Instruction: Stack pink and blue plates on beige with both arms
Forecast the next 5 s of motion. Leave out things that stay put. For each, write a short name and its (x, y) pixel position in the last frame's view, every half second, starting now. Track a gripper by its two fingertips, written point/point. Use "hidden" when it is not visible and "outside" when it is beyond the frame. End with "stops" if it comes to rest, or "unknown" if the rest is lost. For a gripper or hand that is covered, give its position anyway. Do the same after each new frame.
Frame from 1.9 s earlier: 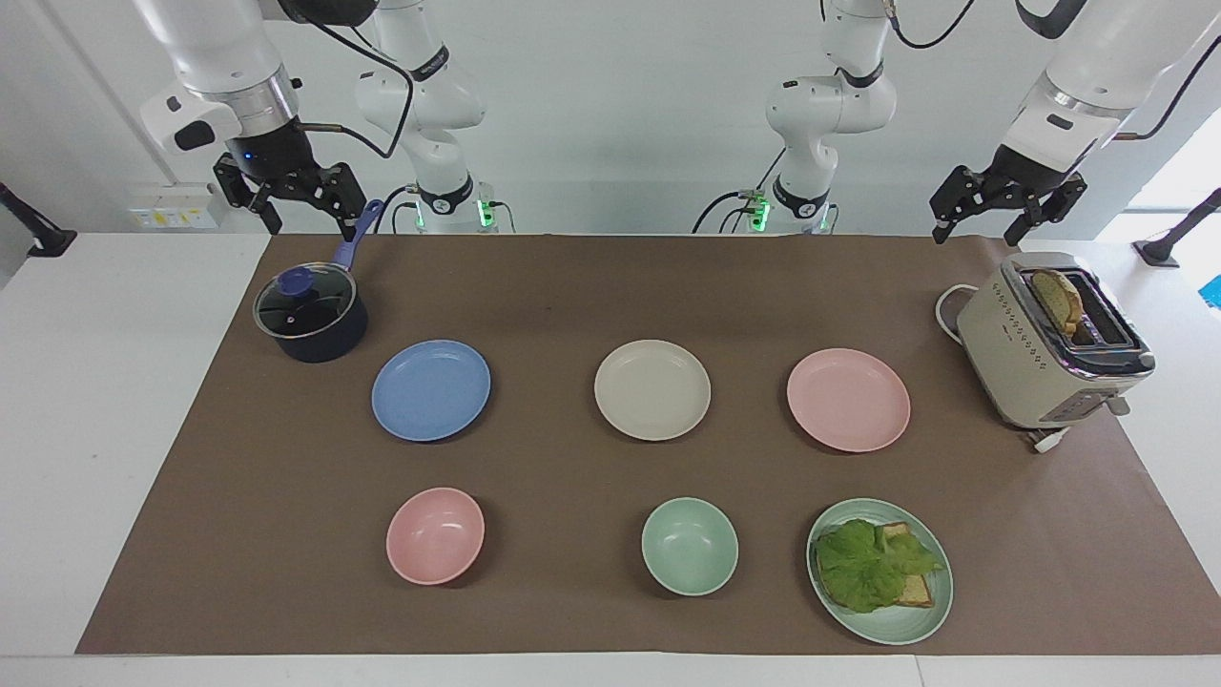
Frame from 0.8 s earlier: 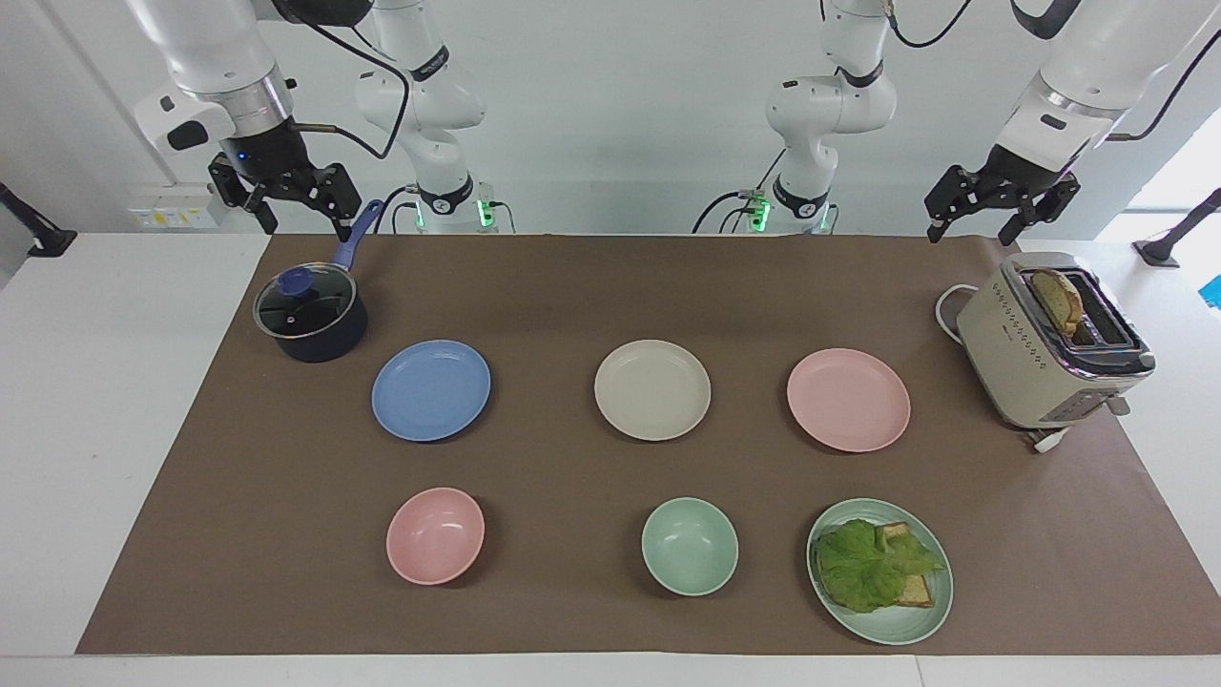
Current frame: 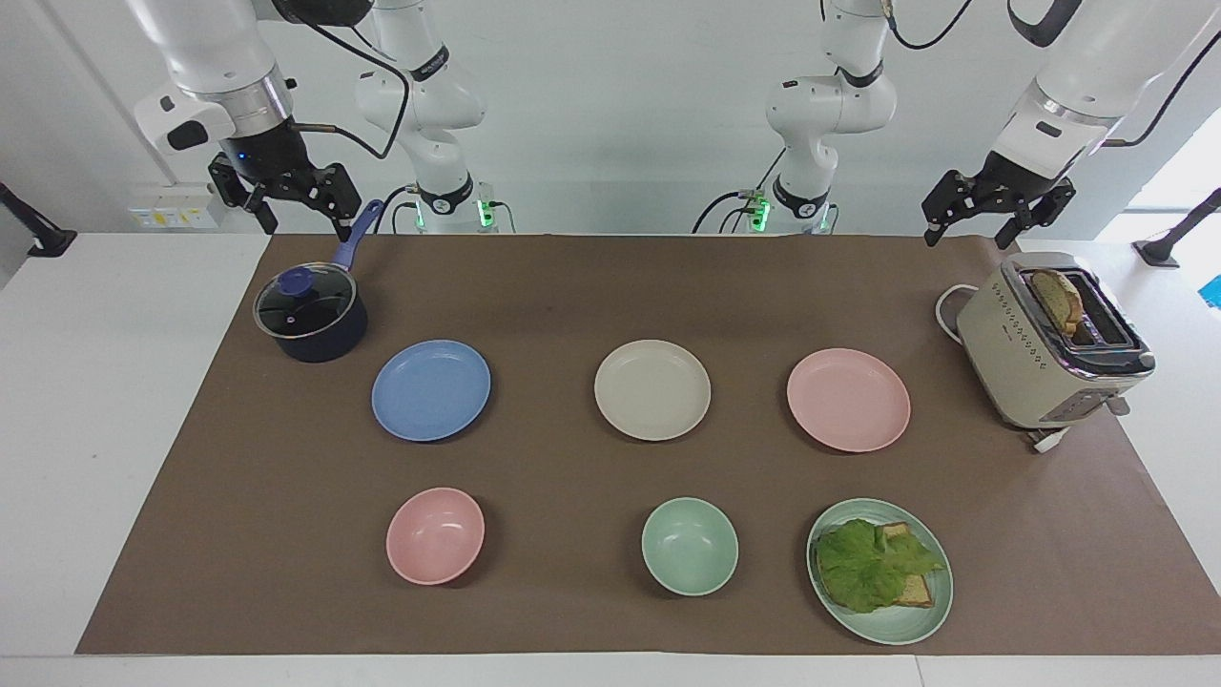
pink plate: (847, 399) (847, 399) (847, 399) (847, 399) (847, 399) (849, 398) (862, 388) (828, 377) (731, 370) (687, 380) (666, 384)
robot's left gripper: (934, 240)/(1000, 242) (925, 275)/(988, 276) (906, 340)/(962, 339) (886, 396)/(936, 393) (878, 397)/(920, 395) (899, 399)/(907, 399) (920, 390)/(922, 390) (918, 367)/(920, 367) (789, 358)/(791, 358) (736, 373)/(739, 372) (719, 372)/(721, 372)

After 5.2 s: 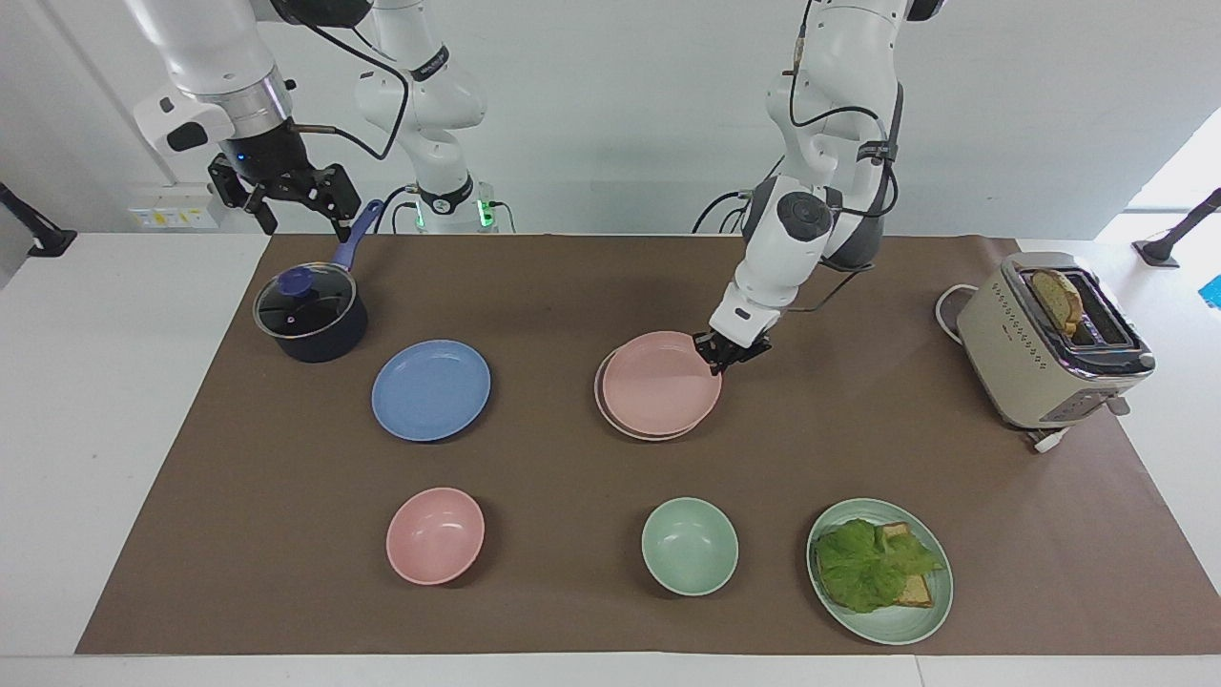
robot's left gripper: (715, 374)/(717, 374) (715, 375)/(717, 375) (716, 377)/(718, 376) (702, 376)/(733, 375) (759, 377)/(809, 370) (859, 348)/(914, 346) (912, 305)/(971, 305) (932, 249)/(996, 251) (937, 216)/(1002, 218) stops
robot's right gripper: (274, 229)/(343, 236) (274, 229)/(343, 237) (274, 229)/(342, 237) (274, 229)/(342, 237) (274, 229)/(342, 237) (270, 230)/(339, 237) (270, 256)/(338, 261) (289, 323)/(350, 326) (326, 383)/(382, 384) (346, 394)/(394, 394) (364, 397)/(385, 397)

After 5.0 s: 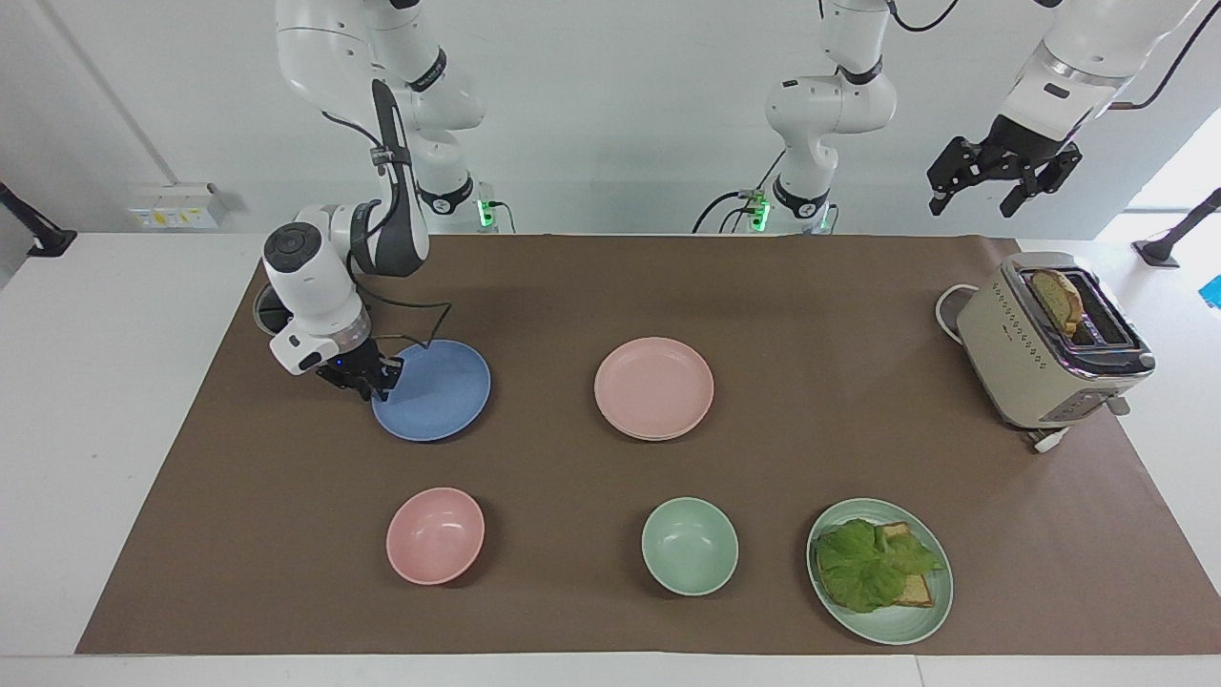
blue plate: (431, 389) (435, 395) (493, 367) (577, 357) (633, 362) (649, 365) (654, 370) (653, 379) stops
robot's right gripper: (365, 397)/(384, 397) (374, 391)/(377, 391) (423, 362)/(426, 362) (520, 350)/(523, 350) (573, 364)/(575, 364) (595, 364)/(597, 364) (596, 368)/(598, 367) (595, 377)/(599, 377) (566, 380)/(608, 375) (444, 338)/(502, 337) (328, 259)/(391, 264)

